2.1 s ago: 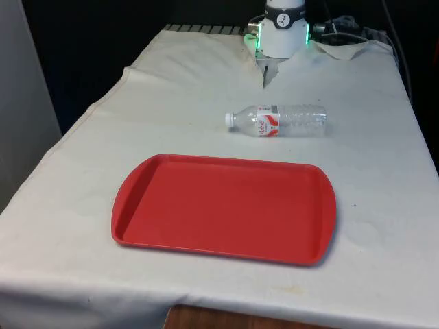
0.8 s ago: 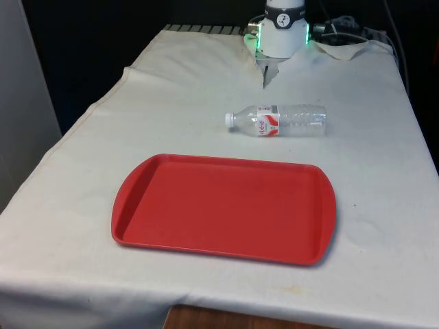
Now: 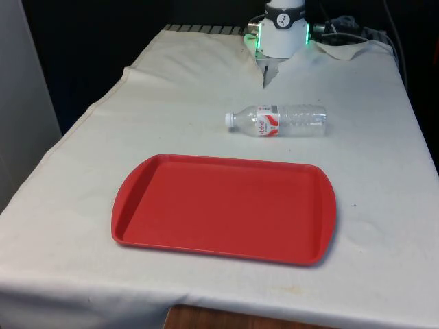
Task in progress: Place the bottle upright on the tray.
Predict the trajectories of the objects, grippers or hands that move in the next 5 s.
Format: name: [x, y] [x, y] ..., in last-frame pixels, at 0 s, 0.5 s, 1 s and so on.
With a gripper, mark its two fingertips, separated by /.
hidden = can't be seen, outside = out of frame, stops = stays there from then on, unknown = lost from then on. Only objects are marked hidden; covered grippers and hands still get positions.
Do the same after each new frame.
black two-finger gripper: [269, 1]/[312, 5] [271, 12]/[314, 19] [272, 21]/[314, 29] [273, 29]/[315, 38] [274, 37]/[315, 47] [275, 43]/[315, 53] [280, 49]/[317, 60] [285, 55]/[320, 65] [286, 57]/[319, 68] [288, 60]/[318, 72] [287, 62]/[314, 76]

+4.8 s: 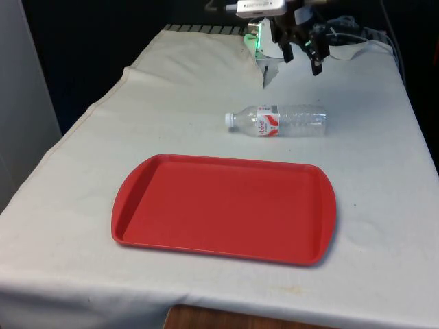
black two-finger gripper: [288, 61]/[316, 74] [287, 63]/[312, 77] [282, 71]/[305, 87] [279, 81]/[300, 99] [279, 87]/[298, 106] [279, 91]/[297, 109] [278, 94]/[294, 112] [274, 94]/[287, 113] [272, 95]/[282, 115] [271, 97]/[279, 118] [270, 100]/[276, 121]

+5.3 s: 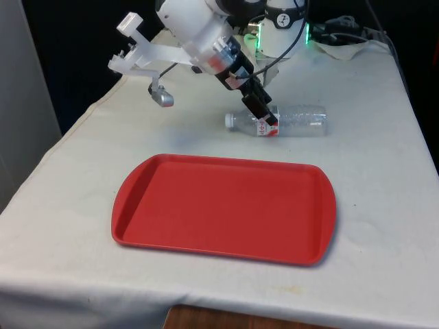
black two-finger gripper: [270, 101]/[274, 123] [267, 105]/[269, 130] [264, 106]/[264, 130] [264, 106]/[264, 131] [264, 107]/[264, 132] [265, 109]/[264, 133] [266, 109]/[266, 133] [268, 109]/[267, 134] [269, 110]/[268, 134] stops

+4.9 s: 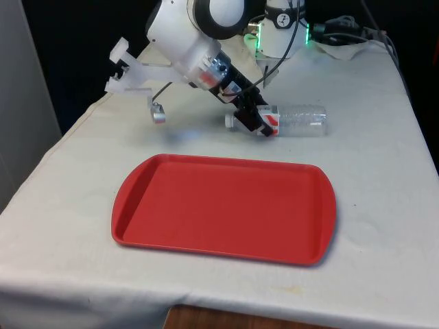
clear plastic bottle: [280, 121] [279, 115] [280, 110] [280, 103] [279, 98] [278, 95] [277, 91] [276, 88] [275, 84] [274, 80] [273, 76]
black two-finger gripper: [270, 110]/[270, 134] [272, 116]/[273, 125] [272, 112]/[274, 120] [272, 105]/[274, 113] [271, 100]/[273, 108] [270, 97]/[271, 104] [268, 93]/[269, 101] [267, 90]/[267, 97] [266, 86]/[266, 94] [265, 82]/[266, 89] [264, 77]/[265, 84]

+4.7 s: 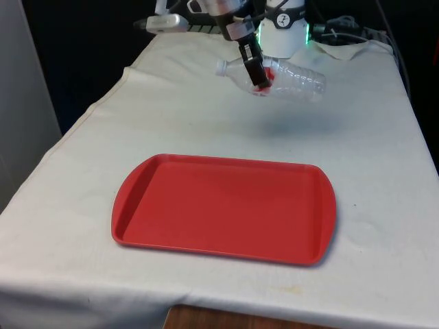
clear plastic bottle: [274, 79] [273, 74] [272, 69] [270, 64] [268, 61] [261, 61] [255, 60] [248, 59] [240, 60] [233, 63] [225, 66]
black two-finger gripper: [265, 80]/[265, 87] [264, 75]/[265, 82] [263, 70]/[263, 77] [262, 65]/[262, 71] [260, 62]/[260, 68] [254, 61]/[253, 67] [248, 61]/[247, 66] [241, 60]/[239, 65] [234, 61]/[231, 67] [227, 63]/[224, 69] [219, 66]/[216, 72]

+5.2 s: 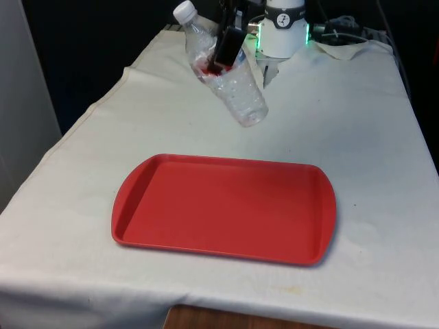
clear plastic bottle: [222, 67] [211, 73] [200, 79] [192, 87] [187, 96] [186, 106] [190, 117] [196, 128] [201, 139] [202, 145] [203, 148]
black two-finger gripper: [215, 68]/[213, 73] [204, 73]/[201, 78] [193, 77]/[189, 83] [184, 83]/[180, 89] [179, 91]/[175, 97] [179, 101]/[176, 107] [184, 111]/[180, 118] [189, 122]/[186, 128] [194, 132]/[191, 139] [195, 138]/[192, 145] [195, 141]/[193, 148]

